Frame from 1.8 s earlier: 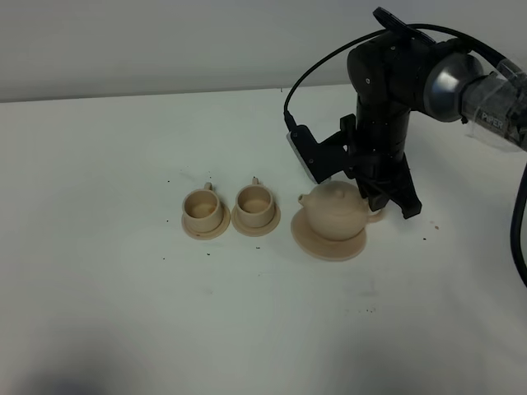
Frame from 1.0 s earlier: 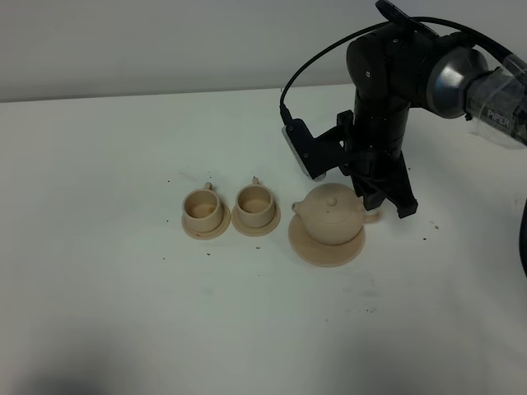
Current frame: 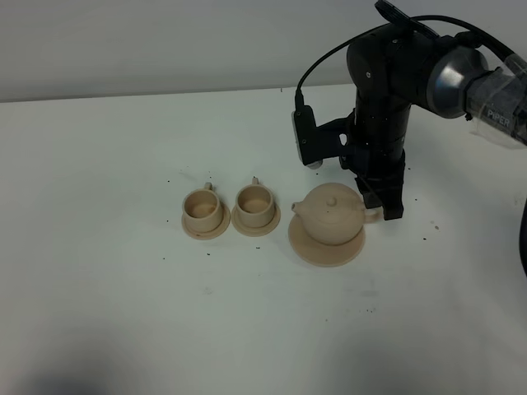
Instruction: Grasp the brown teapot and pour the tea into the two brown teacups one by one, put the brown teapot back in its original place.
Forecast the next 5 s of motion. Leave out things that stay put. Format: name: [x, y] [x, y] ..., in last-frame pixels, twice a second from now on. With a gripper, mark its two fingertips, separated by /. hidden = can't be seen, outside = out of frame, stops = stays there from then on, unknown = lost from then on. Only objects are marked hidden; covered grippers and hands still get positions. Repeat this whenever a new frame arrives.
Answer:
black robot gripper: [369, 208]/[363, 193] [368, 217]/[363, 200] [367, 215]/[362, 199] [366, 214]/[362, 199] [366, 216]/[362, 200] [366, 216]/[362, 200] [363, 216]/[361, 201] [362, 216]/[360, 204] [361, 216]/[359, 207] stops

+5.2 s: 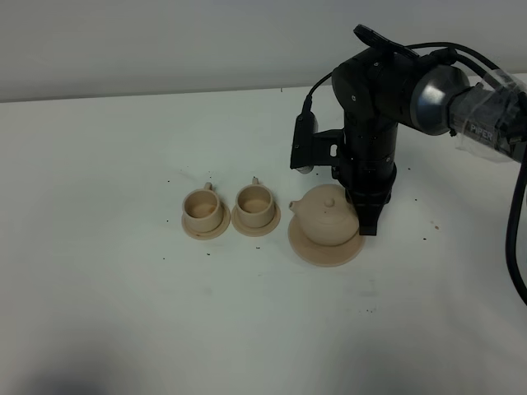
brown teapot: [329, 215] [328, 220] [328, 218] [334, 196] [336, 193] [334, 194] [301, 186] [262, 175] [248, 185] [236, 193] [250, 177]
black robot gripper: [361, 217]/[360, 211] [361, 220]/[359, 215] [361, 220]/[361, 215] [369, 199]/[368, 194] [371, 196]/[370, 191] [369, 197]/[368, 192] [337, 189]/[336, 184] [298, 178]/[297, 173] [284, 188]/[283, 183] [271, 197]/[270, 192] [286, 178]/[285, 173]

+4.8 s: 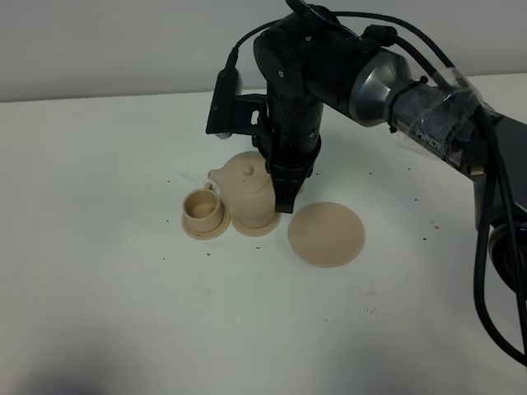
brown teapot: [250, 184] [249, 171] hidden hidden hidden [240, 168] [239, 166] [238, 165] [238, 164] [238, 165] [239, 168]
black robot gripper: [287, 186]/[286, 181] [285, 170]/[284, 165] [282, 163]/[281, 158] [279, 162]/[277, 157] [275, 161]/[274, 156] [273, 157]/[271, 152] stops

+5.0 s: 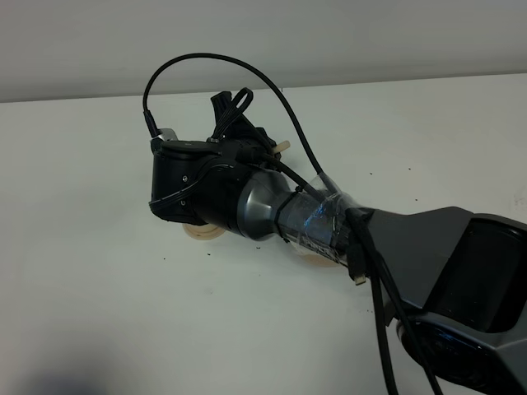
brown teapot: [239, 169] [237, 168] [236, 168] [236, 166] [236, 166] [236, 165] [236, 165] [236, 166] [235, 169] hidden [205, 157]
black robot gripper: [272, 155]/[269, 149] [269, 152]/[267, 147] [267, 151]/[264, 146] [267, 149]/[264, 143] [267, 148]/[264, 143] [267, 148]/[264, 142] [267, 148]/[264, 142] [267, 150]/[264, 144] [262, 152]/[260, 146] [247, 151]/[246, 146] [240, 161]/[239, 156]

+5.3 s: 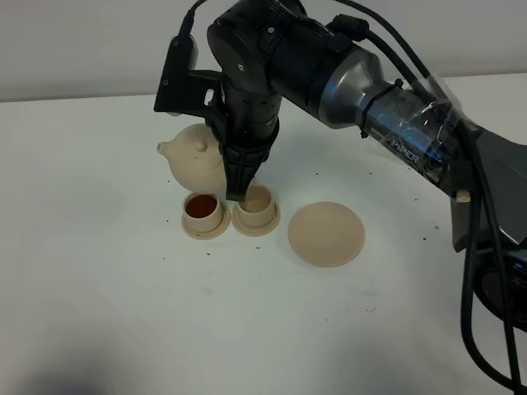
brown teapot: [202, 158] [231, 197] [267, 172] [301, 163] [306, 183] [304, 187] [304, 182] [303, 178] [298, 177] [290, 177] [290, 174]
black robot gripper: [237, 165]/[237, 160] [267, 202]/[268, 197] [303, 180]/[304, 175] [335, 172]/[336, 167] [340, 191]/[341, 186] [338, 194]/[339, 189] [338, 187]/[339, 182] [338, 180]/[339, 175] [334, 175]/[333, 170] [326, 170]/[325, 165] [324, 165]/[323, 160]

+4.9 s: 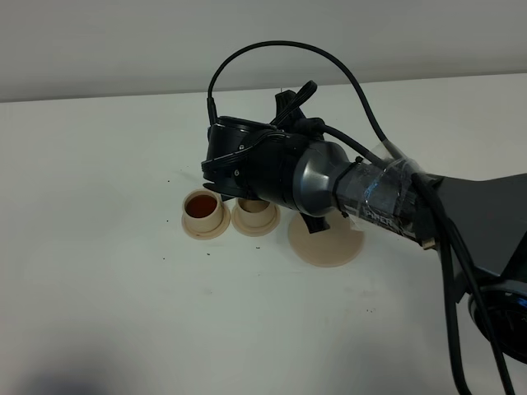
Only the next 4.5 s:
black robot gripper: [324, 165]/[323, 160] [324, 162]/[322, 157] [325, 157]/[323, 152] [325, 153]/[324, 148] [325, 153]/[324, 148] [325, 154]/[323, 149] [323, 156]/[322, 151] [322, 158]/[320, 152] [316, 154]/[313, 148] [312, 152]/[310, 146]

